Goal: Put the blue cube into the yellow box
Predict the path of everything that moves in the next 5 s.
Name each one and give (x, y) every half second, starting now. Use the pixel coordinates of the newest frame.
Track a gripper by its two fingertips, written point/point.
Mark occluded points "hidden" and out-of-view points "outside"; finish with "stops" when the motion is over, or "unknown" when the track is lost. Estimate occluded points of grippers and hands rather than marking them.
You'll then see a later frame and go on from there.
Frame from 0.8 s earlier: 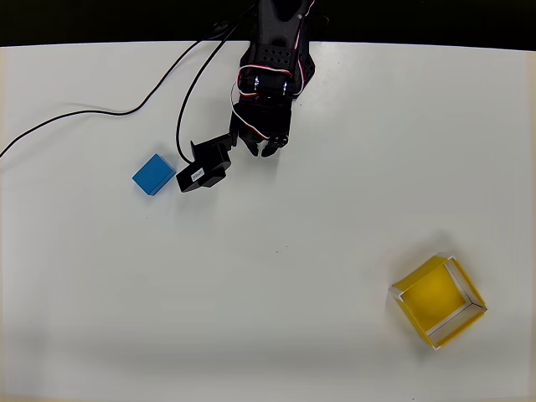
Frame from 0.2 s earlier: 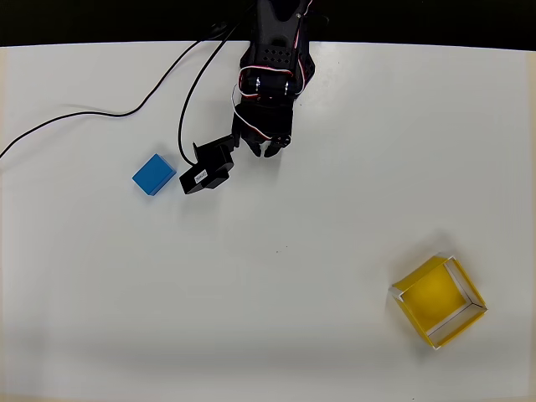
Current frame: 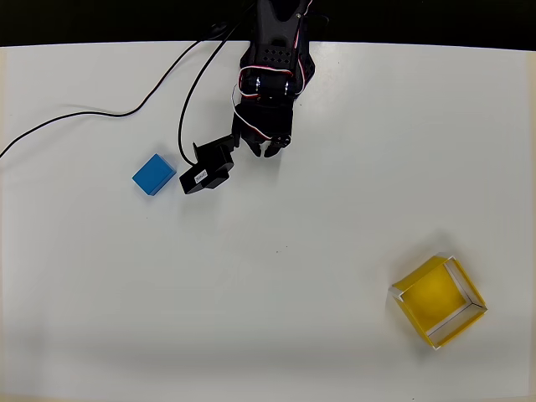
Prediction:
blue cube: (154, 175) (154, 175) (154, 175) (154, 175) (154, 175) (154, 175) (154, 175) (153, 176) (146, 215) (241, 243) (336, 272)
gripper: (260, 155)/(260, 155) (227, 166)/(244, 174) (137, 171)/(163, 205) (125, 161)/(157, 205) (129, 164)/(161, 204) (135, 164)/(161, 197) (138, 166)/(160, 191) (142, 173)/(156, 188) (132, 219)/(150, 234) (233, 307)/(263, 310) (379, 342)/(408, 331)

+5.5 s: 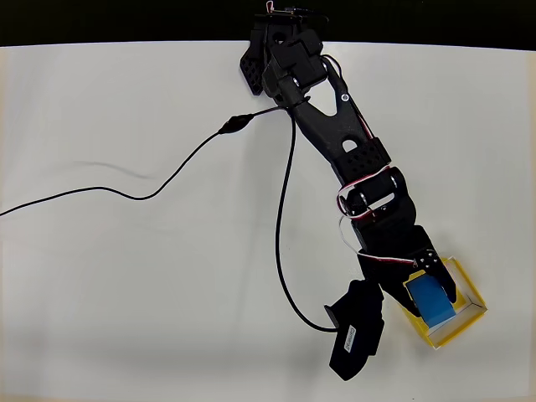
blue cube: (430, 300) (435, 304) (438, 307) (438, 300) (449, 300) stops
gripper: (422, 318)/(447, 308) (421, 327)/(446, 320) (430, 316)/(453, 312) (426, 307)/(448, 304) (432, 316)/(467, 311) (388, 320)/(400, 316) (286, 258)/(286, 258) (262, 200)/(262, 200) (261, 168)/(261, 168) (263, 156)/(263, 156) (263, 156)/(263, 156)

